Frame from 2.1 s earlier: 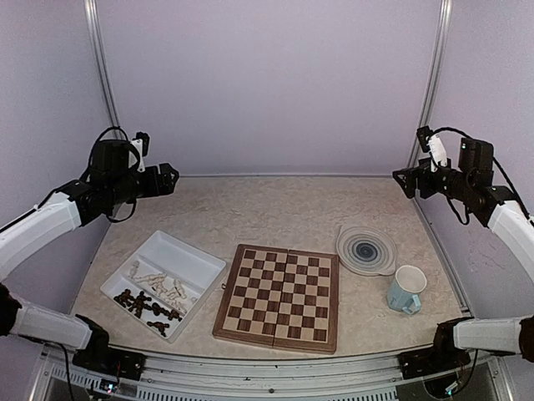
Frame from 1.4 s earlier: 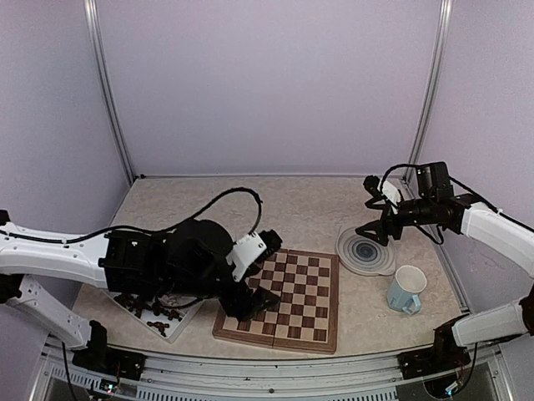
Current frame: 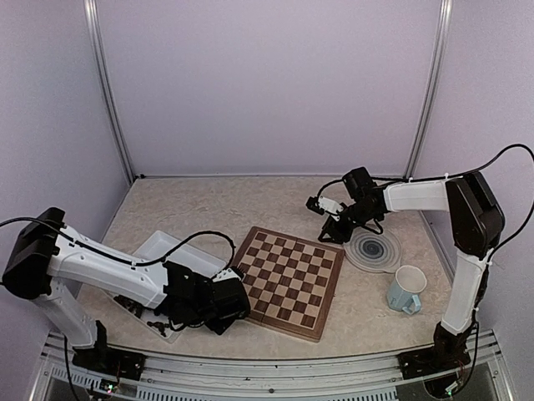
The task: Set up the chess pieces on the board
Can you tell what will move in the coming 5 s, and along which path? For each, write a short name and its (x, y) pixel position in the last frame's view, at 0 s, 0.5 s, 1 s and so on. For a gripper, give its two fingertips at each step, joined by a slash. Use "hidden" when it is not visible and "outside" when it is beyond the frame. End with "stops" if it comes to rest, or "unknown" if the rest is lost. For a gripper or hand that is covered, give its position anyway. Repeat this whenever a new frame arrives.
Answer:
wooden chessboard: (285, 281) (284, 274) (284, 274) (289, 275) (294, 275) (299, 276) stops
robot's left gripper: (200, 288)/(227, 312) (219, 248)/(245, 269) (239, 276)/(239, 277) (233, 294)/(233, 294) (232, 273)/(232, 273) (237, 255)/(237, 255) (243, 238)/(243, 238) (210, 234)/(216, 236) (157, 250)/(182, 248) (155, 261)/(172, 260) (167, 279)/(183, 280)
robot's right gripper: (320, 240)/(324, 230) (325, 244)/(329, 235) (333, 219)/(335, 216) (330, 241)/(331, 239) (345, 261)/(345, 259) (345, 256)/(346, 254) (348, 243)/(350, 239) (347, 228)/(350, 221) (337, 223)/(342, 203) (325, 243)/(326, 227) (324, 251)/(324, 236)

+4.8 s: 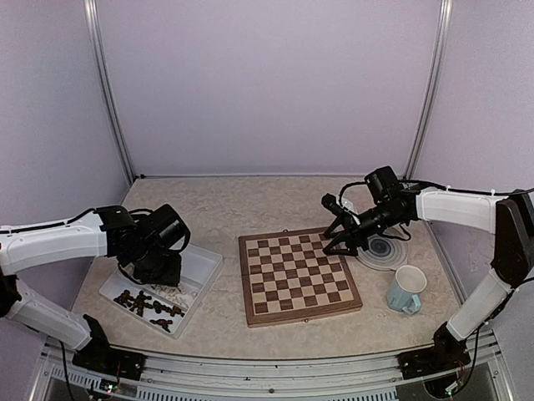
white plastic tray: (163, 283) (163, 283) (163, 283) (163, 283) (168, 277) (172, 277) stops
white pawn: (194, 294) (194, 294) (194, 294) (195, 292) (203, 282) hidden hidden hidden hidden hidden hidden
white rook: (184, 305) (184, 305) (184, 305) (187, 302) (197, 290) (201, 287) stops
white bishop: (177, 301) (177, 301) (177, 301) (180, 298) (190, 288) (194, 285) stops
robot's left gripper: (163, 278)/(179, 280) (174, 286)/(187, 287) (171, 293)/(186, 295) (182, 289)/(199, 292) (198, 270)/(214, 273) (204, 274)/(216, 276) (211, 274)/(215, 275) (258, 266)/(262, 268) (258, 286)/(262, 289) (258, 293)/(262, 296) (258, 294)/(264, 298)
robot's right gripper: (325, 251)/(325, 236) (325, 254)/(325, 239) (325, 254)/(325, 240) (325, 255)/(325, 241) (325, 257)/(326, 243) (325, 258)/(326, 245) (325, 259)/(326, 245) (333, 248)/(335, 237) stops

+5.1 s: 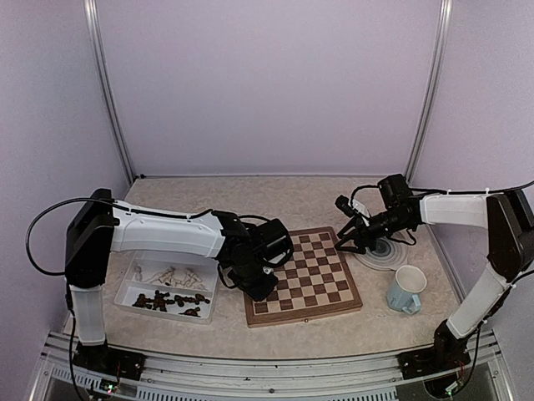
white rook: (202, 287) (202, 287) (202, 287) (202, 287) hidden (216, 275) (225, 279) hidden hidden hidden hidden
white bishop: (194, 286) (194, 286) (194, 286) (194, 286) hidden (208, 275) (216, 279) (240, 293) (252, 302) stops
robot's left gripper: (258, 293)/(265, 298) (233, 248)/(249, 254) (191, 265)/(203, 267) (199, 283)/(210, 285) (202, 288)/(208, 289) (211, 268)/(215, 270) (228, 276)/(232, 277) (253, 286)/(257, 288) (264, 298)/(268, 300) (261, 300)/(265, 303) (261, 302)/(265, 305)

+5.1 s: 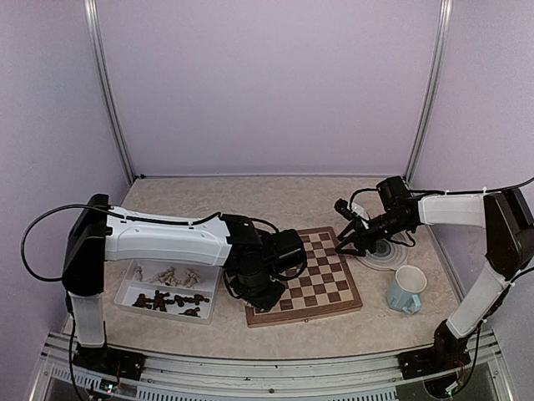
robot's left gripper: (261, 303)/(265, 305) (259, 303)/(266, 308) (255, 281)/(273, 290) (230, 285)/(243, 286) (234, 293)/(246, 293) (229, 291)/(240, 295) (225, 288)/(236, 291) (227, 287)/(238, 290) (236, 298)/(246, 297) (248, 306)/(256, 305) (250, 301)/(256, 301)
robot's right gripper: (337, 250)/(339, 239) (337, 250)/(339, 239) (336, 252)/(339, 241) (298, 288)/(294, 273) (277, 311)/(273, 297) (267, 310)/(264, 298) (259, 313)/(257, 304) (260, 310)/(259, 305) stops

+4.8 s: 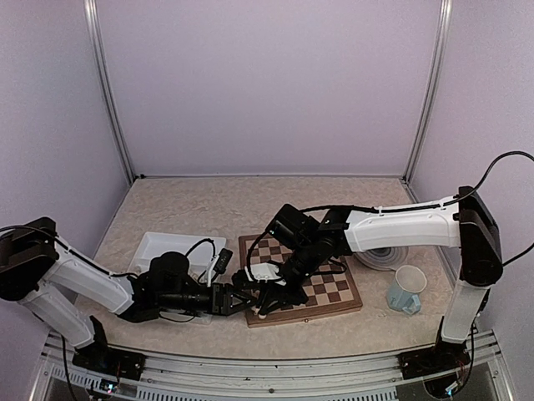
white bishop: (255, 307) (255, 307) (236, 298) (207, 279) (205, 280) hidden hidden hidden hidden hidden hidden
robot's left gripper: (249, 301)/(256, 301) (252, 301)/(256, 301) (233, 290)/(236, 290) (201, 271)/(204, 271) (203, 274)/(206, 274) (243, 253)/(247, 254) (282, 291)/(286, 296) (276, 298)/(280, 303) (277, 296)/(281, 300) (278, 298)/(282, 302) (275, 298)/(283, 305)
robot's right gripper: (261, 313)/(260, 309) (261, 311)/(260, 307) (260, 305)/(258, 301) (260, 308)/(259, 304) (261, 311)/(258, 301) (278, 263)/(276, 250) (356, 247)/(359, 238) (353, 242)/(356, 233) (352, 245)/(355, 236) stops

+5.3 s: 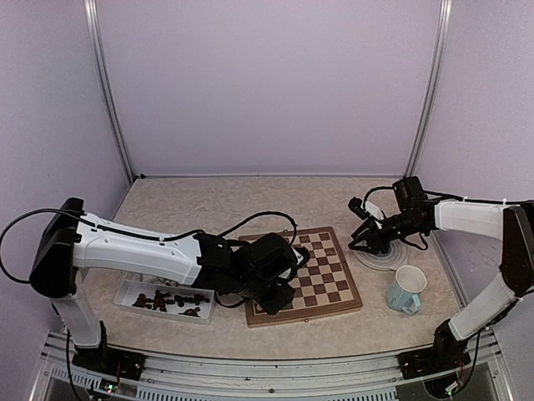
robot's left gripper: (279, 289)/(291, 301) (187, 249)/(201, 251) (156, 264)/(168, 263) (149, 270)/(159, 270) (153, 277)/(164, 279) (162, 278)/(169, 280) (177, 266)/(184, 267) (162, 274)/(173, 275) (167, 283)/(177, 284) (178, 282)/(184, 284) (183, 264)/(188, 265)
robot's right gripper: (350, 246)/(353, 237) (350, 246)/(353, 237) (349, 248)/(352, 240) (349, 249)/(352, 240) (349, 251)/(352, 243) (348, 253)/(350, 245) (334, 245)/(335, 236) (303, 243)/(303, 234) (304, 249)/(304, 241) (304, 249)/(304, 241) (293, 237)/(293, 229)

